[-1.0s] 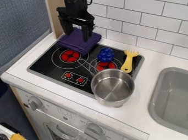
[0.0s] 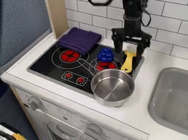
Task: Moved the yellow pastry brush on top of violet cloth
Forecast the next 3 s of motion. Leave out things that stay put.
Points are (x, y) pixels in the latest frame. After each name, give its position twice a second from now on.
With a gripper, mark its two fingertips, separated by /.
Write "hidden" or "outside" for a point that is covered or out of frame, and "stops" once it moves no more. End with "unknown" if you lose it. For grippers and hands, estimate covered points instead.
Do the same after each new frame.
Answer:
yellow pastry brush: (129, 61) (130, 55) (131, 49) (112, 33) (77, 31) (79, 37) (76, 38)
black robot gripper: (118, 52)/(138, 58) (122, 50)/(137, 54) (126, 48)/(137, 51) (107, 34)/(116, 36) (72, 32)/(80, 34) (74, 34)/(82, 37) (70, 36)/(84, 41)

